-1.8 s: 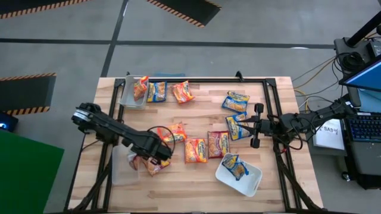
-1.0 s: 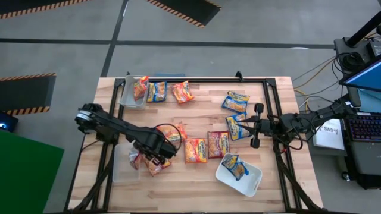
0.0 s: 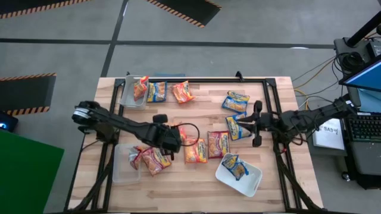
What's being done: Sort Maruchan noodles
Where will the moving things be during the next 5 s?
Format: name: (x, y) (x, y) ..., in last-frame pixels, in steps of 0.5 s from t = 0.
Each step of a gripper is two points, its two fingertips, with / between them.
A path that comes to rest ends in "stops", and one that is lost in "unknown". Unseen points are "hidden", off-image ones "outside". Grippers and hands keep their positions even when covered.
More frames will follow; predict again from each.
orange noodle packet: (172, 134) (172, 134) (172, 134) (172, 134) (173, 133) (174, 130) (170, 126) (156, 110) (142, 95) (134, 89) (131, 88)
robot's left gripper: (169, 131)/(170, 133) (169, 124)/(169, 124) (163, 124)/(171, 128) (164, 125)/(171, 132) (164, 126)/(171, 133) (165, 125)/(170, 129) (171, 126)/(172, 126) (158, 104)/(159, 104) (134, 79)/(134, 79) (125, 75)/(125, 76) (129, 81)/(129, 81)

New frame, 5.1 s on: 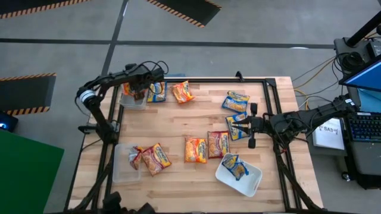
robot's left gripper: (129, 82)/(129, 82) (134, 77)/(136, 80) (140, 72)/(143, 76) (168, 88)/(170, 92) (186, 124)/(187, 129) (188, 135)/(188, 140) (184, 127)/(184, 131) (179, 125)/(180, 128) stops
robot's right gripper: (232, 126)/(232, 124) (232, 126)/(232, 124) (232, 126)/(232, 124) (232, 126)/(232, 124) (228, 127)/(229, 126) (227, 130)/(228, 129) (237, 125)/(237, 124) (229, 126)/(230, 124) (217, 128)/(219, 126) (217, 129)/(218, 127) (218, 140)/(218, 140)

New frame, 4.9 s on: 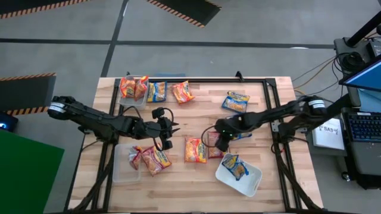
dark red noodle packet: (218, 144) (213, 137) (212, 136) (212, 135) (212, 135) (212, 135) (209, 135) (205, 136) (205, 134) (209, 129) (209, 126)
robot's left gripper: (179, 125)/(180, 128) (179, 125)/(180, 128) (180, 126)/(181, 129) (191, 130)/(192, 133) (201, 132)/(201, 135) (206, 132)/(206, 134) (203, 132)/(203, 134) (202, 131)/(203, 134) (203, 131)/(204, 133) (200, 125)/(201, 128) (196, 125)/(197, 128)
robot's right gripper: (218, 140)/(218, 140) (205, 126)/(205, 126) (211, 123)/(211, 123) (222, 126)/(222, 126) (221, 128)/(224, 125) (220, 130)/(225, 126) (215, 133)/(221, 128) (209, 135)/(214, 131) (208, 134)/(211, 132) (211, 128)/(211, 127) (211, 127)/(211, 126)

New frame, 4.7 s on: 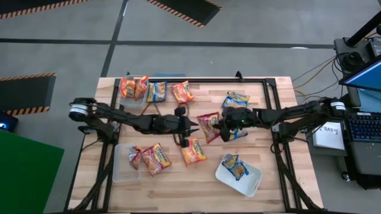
dark red noodle packet: (210, 127) (208, 126) (206, 126) (206, 125) (205, 125) (205, 123) (195, 119) (140, 124) (136, 146) (128, 155) (124, 157)
robot's left gripper: (199, 126)/(199, 129) (195, 124)/(195, 128) (193, 118)/(195, 127) (204, 124)/(205, 133) (204, 127)/(204, 130) (203, 126)/(203, 127) (190, 120)/(191, 122) (143, 124)/(144, 125) (136, 142)/(138, 143) (125, 146)/(127, 147) (120, 148)/(121, 149)
robot's right gripper: (213, 125)/(213, 124) (211, 129)/(211, 127) (210, 126)/(210, 125) (209, 126)/(210, 125) (209, 127)/(210, 124) (216, 125)/(217, 117) (227, 120)/(228, 111) (225, 121)/(226, 113) stops

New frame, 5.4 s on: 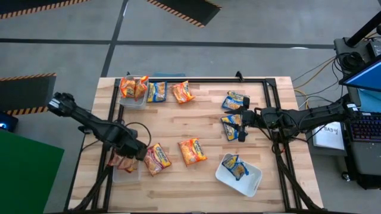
robot's left gripper: (129, 156)/(131, 156) (124, 159)/(126, 160) (121, 155)/(122, 155) (130, 158)/(131, 158) (134, 158)/(135, 158) (132, 153)/(136, 154) (158, 146)/(162, 152) (189, 145)/(189, 145) (173, 131)/(173, 131) (162, 127)/(162, 127) (160, 134)/(160, 134)

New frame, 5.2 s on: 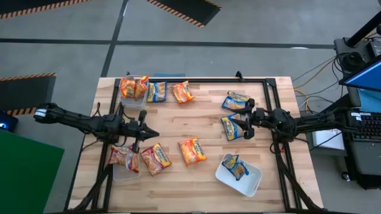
robot's left gripper: (159, 134)/(159, 134) (150, 131)/(150, 131) (146, 131)/(146, 131) (148, 132)/(148, 132) (148, 132)/(148, 132) (148, 132)/(148, 132) (148, 129)/(148, 129) stops
robot's right gripper: (232, 118)/(232, 110) (233, 117)/(233, 109) (233, 117)/(233, 110) (232, 117)/(233, 110) (232, 114)/(233, 108) (240, 107)/(245, 107) (242, 101)/(248, 101) (244, 99)/(250, 99) (242, 100)/(248, 100) (240, 97)/(246, 97) (240, 100)/(245, 101)

